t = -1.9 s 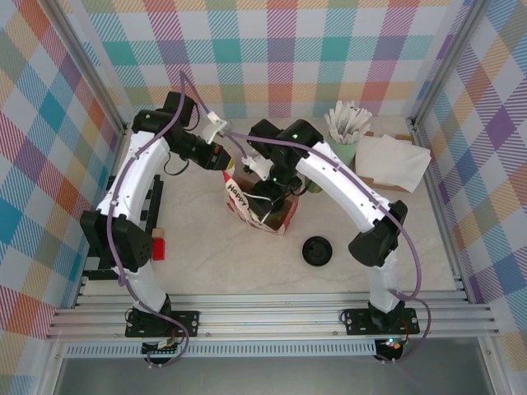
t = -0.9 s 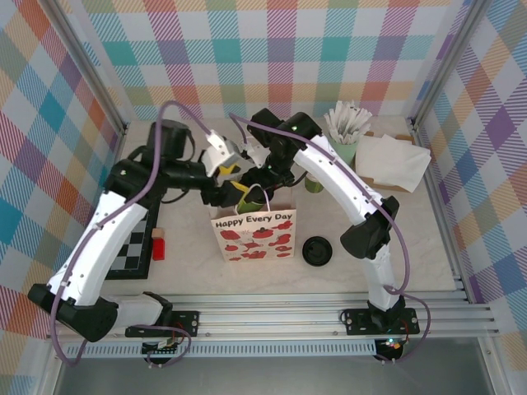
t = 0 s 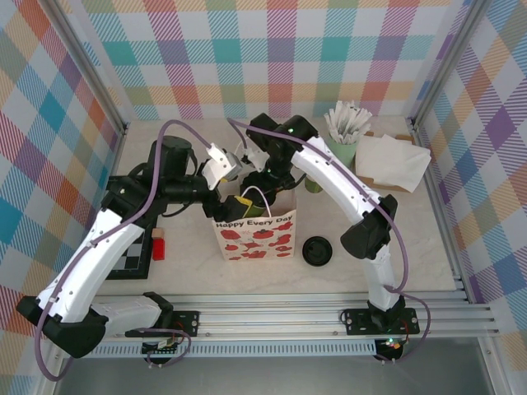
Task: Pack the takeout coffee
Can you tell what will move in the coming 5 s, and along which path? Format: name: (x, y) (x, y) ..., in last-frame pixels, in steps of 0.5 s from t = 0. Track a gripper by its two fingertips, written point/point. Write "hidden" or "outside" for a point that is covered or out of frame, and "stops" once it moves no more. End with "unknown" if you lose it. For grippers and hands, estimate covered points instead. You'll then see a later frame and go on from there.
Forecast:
red and cream paper bag: (254, 222) (254, 221) (252, 228) (253, 226) (255, 225) (256, 225) (253, 226) (251, 222) (254, 203) (255, 206) (257, 208)
green coffee cup with black lid: (254, 206) (258, 205) (264, 212) (257, 214) (254, 216) (258, 222) (258, 221) (257, 224) (264, 219) (267, 227) (262, 223)
robot's left gripper: (237, 178)/(251, 204) (237, 197)/(237, 197) (231, 187)/(232, 190) (169, 158)/(201, 172) (194, 184)/(217, 185) (210, 201)/(221, 201) (218, 193)/(218, 193) (220, 184)/(220, 184) (218, 176)/(218, 176) (223, 169)/(223, 169) (226, 171)/(226, 171)
robot's right gripper: (251, 204)/(272, 194) (256, 204)/(277, 193) (263, 217)/(282, 203) (257, 215)/(277, 198) (256, 211)/(275, 193) (259, 223)/(276, 203) (262, 227)/(278, 207) (258, 231)/(274, 211) (263, 222)/(279, 201) (265, 232)/(278, 210) (259, 235)/(273, 214)

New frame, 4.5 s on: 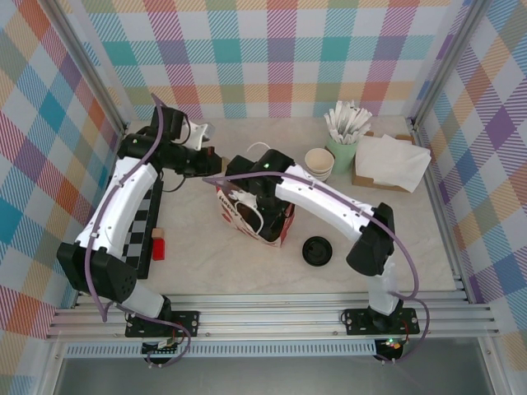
red and cream paper bag: (255, 207) (257, 208) (259, 210) (261, 211) (260, 208) (261, 211) (262, 215) stops
green coffee cup with black lid: (268, 227) (262, 222) (256, 218) (252, 214) (252, 213) (260, 218) (270, 224) (274, 227) stops
robot's right gripper: (264, 233)/(278, 211) (260, 235)/(273, 215) (265, 234)/(280, 214) (250, 216)/(268, 198) (255, 222)/(274, 205) (267, 228)/(284, 210) (275, 237)/(290, 218) stops

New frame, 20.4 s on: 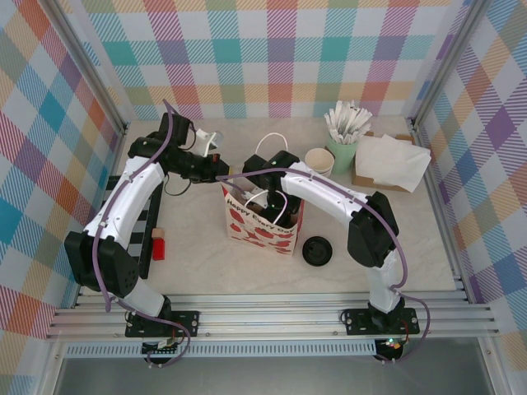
robot's left gripper: (231, 176)/(231, 176) (231, 176)/(231, 176) (231, 176)/(231, 176) (231, 176)/(231, 176) (224, 170)/(232, 170) (221, 171)/(234, 173) (220, 176)/(230, 176) (223, 176)/(226, 176) stops

